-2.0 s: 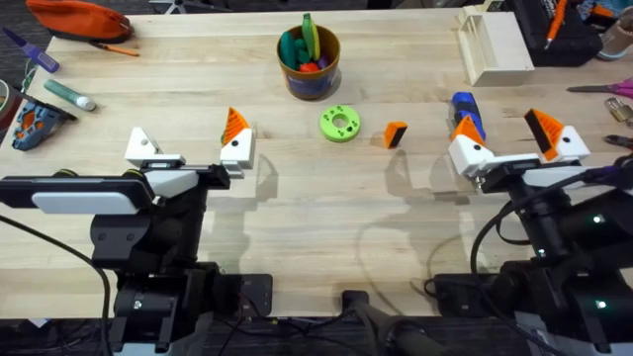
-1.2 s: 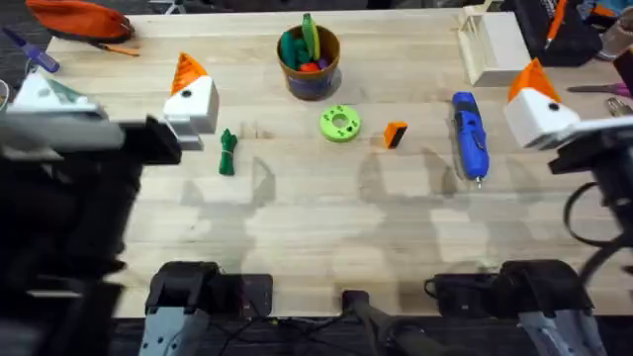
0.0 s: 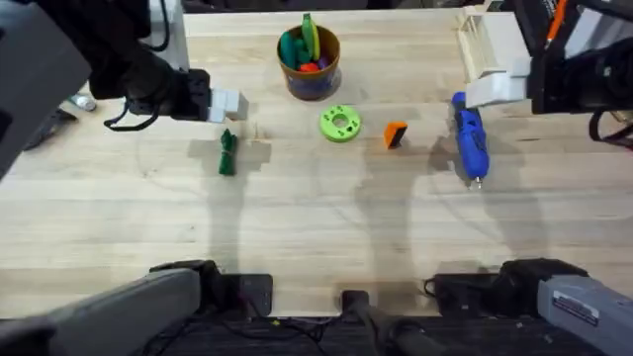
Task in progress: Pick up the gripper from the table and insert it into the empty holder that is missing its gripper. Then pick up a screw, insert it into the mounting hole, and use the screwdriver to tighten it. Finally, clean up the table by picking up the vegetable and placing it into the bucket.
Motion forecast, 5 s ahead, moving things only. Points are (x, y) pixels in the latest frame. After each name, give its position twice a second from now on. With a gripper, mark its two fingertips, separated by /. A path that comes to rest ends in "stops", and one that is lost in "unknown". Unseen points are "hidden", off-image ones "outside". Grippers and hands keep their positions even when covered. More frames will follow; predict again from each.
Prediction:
left gripper: (153, 111)/(240, 118) (196, 143)/(263, 156) (209, 144)/(247, 153) (206, 139)/(239, 145) (177, 125)/(241, 130) (148, 110)/(244, 115) (129, 95)/(249, 98) (101, 36)/(241, 25) (110, 8)/(250, 1) (138, 35)/(265, 55) (146, 91)/(261, 96)

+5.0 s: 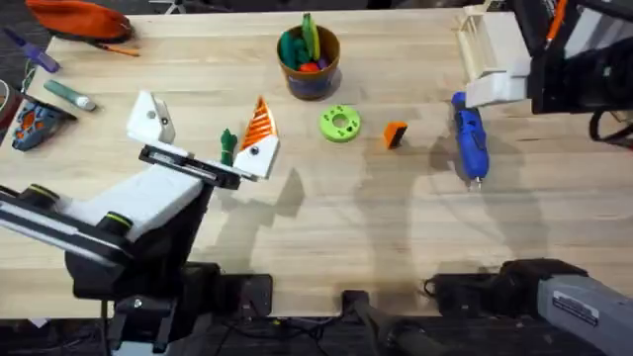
left gripper: (146, 91)/(261, 96) (133, 96)/(242, 90) (190, 96)/(296, 135) (251, 134)/(322, 191) (268, 145)/(329, 220) (267, 144)/(328, 214) stops
right gripper: (476, 107)/(564, 105) (476, 107)/(564, 105) (476, 107)/(564, 105) (476, 107)/(564, 105) (476, 107)/(564, 105) (476, 107)/(564, 105) (476, 107)/(564, 105) (476, 107)/(564, 105) (476, 107)/(564, 105) (446, 116)/(523, 110) (416, 125)/(483, 116)

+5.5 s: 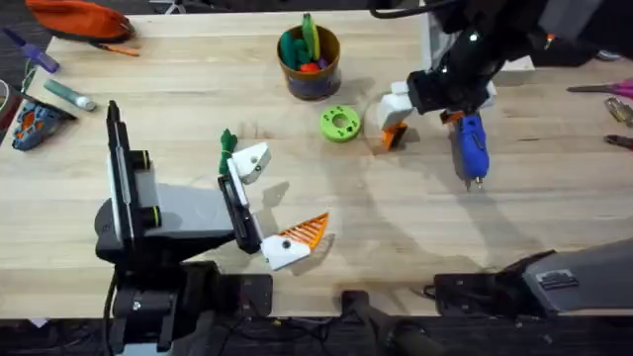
orange gripper finger with black pad: (396, 134) (396, 134) (396, 134) (396, 134) (396, 134) (397, 134) (396, 119) (368, 100) (341, 119) (324, 135) (322, 145)
right gripper: (386, 133)/(442, 122) (377, 133)/(430, 122) (372, 139)/(415, 130) (380, 137)/(408, 133) (386, 136)/(404, 133) (389, 136)/(403, 133) (388, 119)/(401, 121) (360, 99)/(366, 109) (343, 119)/(347, 129) (332, 134)/(335, 144) (329, 143)/(332, 153)

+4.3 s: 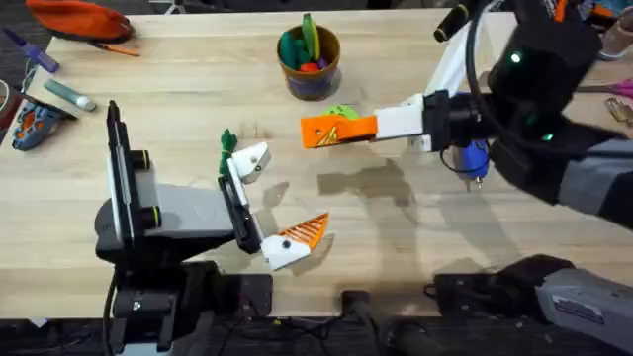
orange gripper finger with black pad: (325, 131) (323, 141) (320, 151) (315, 157) (306, 160) (298, 164) (291, 163) (287, 164) (284, 164) (281, 163) (279, 162)
right gripper: (333, 131)/(336, 140) (330, 139)/(333, 149) (328, 148)/(331, 158) (322, 153)/(325, 163) (313, 155)/(317, 165) (305, 158)/(309, 168) (298, 157)/(302, 167) (294, 158)/(298, 168) (290, 158)/(294, 168) (287, 157)/(291, 167) (284, 156)/(288, 166)

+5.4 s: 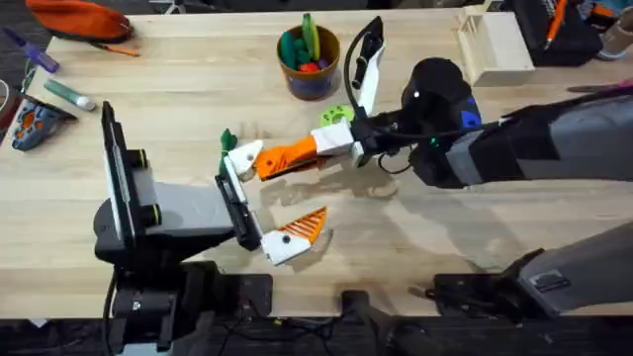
right gripper: (283, 155)/(287, 165) (280, 154)/(285, 165) (276, 153)/(281, 164) (272, 152)/(277, 164) (270, 151)/(276, 163) (269, 151)/(275, 163) (268, 151)/(274, 163) (269, 151)/(275, 163) (269, 150)/(275, 162) (267, 150)/(273, 162) (263, 149)/(270, 162)

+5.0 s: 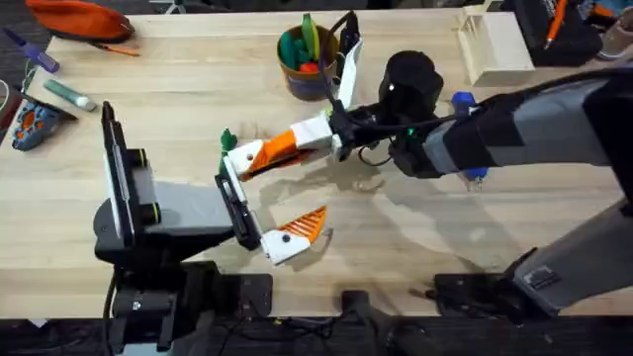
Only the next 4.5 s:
left gripper: (262, 140)/(326, 205) (262, 140)/(326, 205) (285, 149)/(327, 207) (301, 154)/(328, 209) stops
right gripper: (263, 149)/(270, 162) (263, 149)/(270, 162) (259, 143)/(277, 162) (256, 139)/(282, 161) (277, 135)/(305, 155) (312, 128)/(343, 143) (342, 121)/(379, 127) (347, 119)/(398, 98) (332, 125)/(382, 101) (330, 129)/(375, 107)

